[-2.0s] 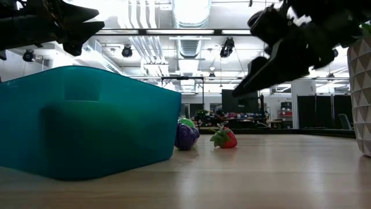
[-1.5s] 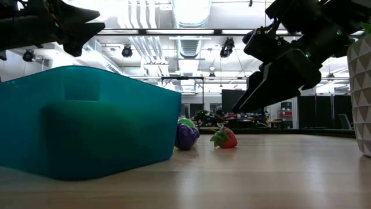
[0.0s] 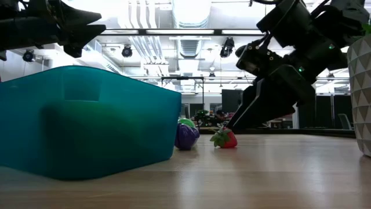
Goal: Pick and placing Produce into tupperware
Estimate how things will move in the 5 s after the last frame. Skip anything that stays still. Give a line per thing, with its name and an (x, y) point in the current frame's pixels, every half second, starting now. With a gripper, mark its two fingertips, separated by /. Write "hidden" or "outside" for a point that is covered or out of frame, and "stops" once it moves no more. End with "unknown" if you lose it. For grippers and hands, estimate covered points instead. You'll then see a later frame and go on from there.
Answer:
red strawberry: (225, 139) (225, 139) (225, 139) (225, 139) (224, 139) (221, 138) (219, 136) (218, 136) (217, 138) stops
robot's right gripper: (233, 130)/(226, 128) (225, 147)/(217, 141) (226, 151)/(218, 144) (225, 149)/(219, 145) (224, 149)/(219, 145) (222, 147)/(219, 144) (222, 147)/(219, 144) (222, 146)/(219, 144) (222, 147)/(219, 144) (211, 135)/(207, 133) (217, 147)/(211, 143)

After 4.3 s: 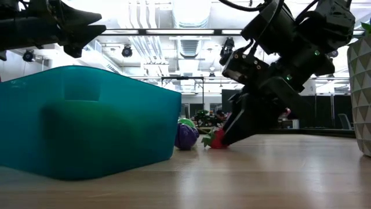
red strawberry: (216, 139) (216, 139) (216, 139) (216, 139) (216, 138) (214, 130) (210, 104) (210, 59) (203, 33) (185, 22) (166, 11)
robot's right gripper: (220, 145)/(216, 141) (216, 143)/(211, 139) (215, 145)/(210, 141) (214, 145)/(210, 142) (214, 144)/(211, 142) (214, 141)/(210, 138) (206, 114)/(202, 114) (206, 52)/(197, 60) (210, 35)/(197, 44) outside/(193, 8) outside/(167, 0)

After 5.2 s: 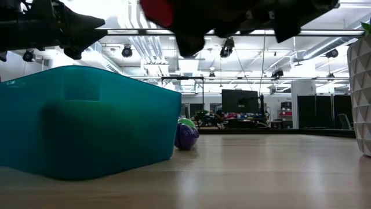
red strawberry: (159, 7) (114, 44) (97, 50) (89, 49) (85, 58) hidden hidden hidden hidden hidden hidden
robot's right gripper: outside/(145, 10) (102, 67)/(102, 76) (89, 52)/(92, 59) (78, 42)/(84, 49) (74, 68)/(81, 72) (86, 85)/(91, 87) (87, 88)/(91, 91) (87, 89)/(94, 93) (83, 79)/(92, 82) (118, 39)/(121, 44) (188, 34)/(186, 39)

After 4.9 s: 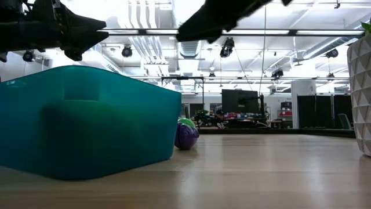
robot's right gripper: (176, 34)/(174, 38) (204, 32)/(195, 41) (198, 76)/(180, 77) (200, 117)/(176, 112) (188, 137)/(163, 126) (188, 149)/(167, 139) (193, 152)/(171, 141) (197, 152)/(175, 144) (194, 151)/(180, 146) (190, 150)/(181, 147) (192, 149)/(183, 146)

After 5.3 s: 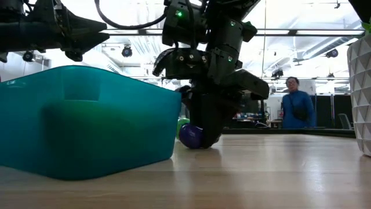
purple eggplant: (198, 135) (199, 103) (176, 31) (155, 14) (123, 25) (92, 36) (71, 64) (69, 78) (68, 88) (68, 89) hidden
robot's right gripper: (204, 151)/(195, 148) (206, 120)/(197, 120) (174, 36)/(165, 43) (144, 8)/(137, 18) outside (73, 6)/(79, 19) (54, 70)/(64, 77) (54, 93)/(64, 97) (56, 94)/(65, 98) (54, 93)/(67, 98) (63, 71)/(75, 76)

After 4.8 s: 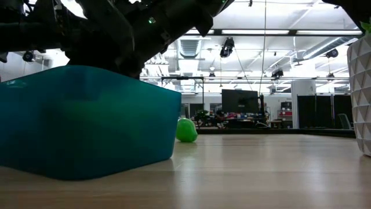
green pear: (186, 131) (186, 131) (186, 131) (186, 131) (186, 131) (186, 131) (188, 131) (193, 131) (197, 131) stops
robot's right gripper: (54, 89)/(67, 93) (99, 37)/(106, 45) (163, 21)/(166, 25) (166, 51)/(177, 55) (166, 105)/(180, 99) (167, 115)/(181, 111) (178, 128)/(191, 122) (182, 139)/(193, 132) (185, 142)/(196, 135) (188, 142)/(199, 135) (188, 141)/(205, 135)

